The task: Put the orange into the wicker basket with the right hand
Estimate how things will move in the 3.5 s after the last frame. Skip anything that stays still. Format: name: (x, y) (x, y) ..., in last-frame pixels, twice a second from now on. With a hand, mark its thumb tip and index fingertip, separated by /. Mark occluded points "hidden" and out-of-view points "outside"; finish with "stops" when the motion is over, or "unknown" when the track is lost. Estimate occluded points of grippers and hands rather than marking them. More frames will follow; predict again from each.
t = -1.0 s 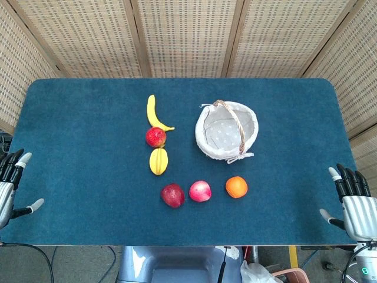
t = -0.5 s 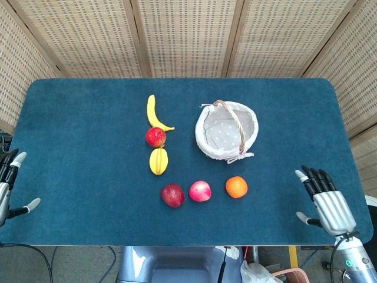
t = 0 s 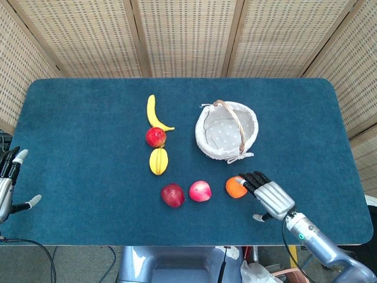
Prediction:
orange: (236, 187) (236, 187) (234, 186) (214, 163) (211, 141) (214, 135) hidden (231, 128)
left robot hand: (41, 196)/(27, 150) (41, 194)/(27, 149) (40, 193)/(26, 147) (40, 192)/(26, 147) (42, 192)/(28, 147) (43, 192)/(29, 146) (44, 194)/(31, 149) (45, 198)/(34, 153)
right robot hand: (254, 216)/(237, 179) (243, 203)/(227, 172) (234, 199)/(226, 175) (213, 177)/(208, 148) (211, 154)/(204, 127) (215, 149)/(206, 118) (224, 154)/(216, 119) (262, 173)/(259, 130)

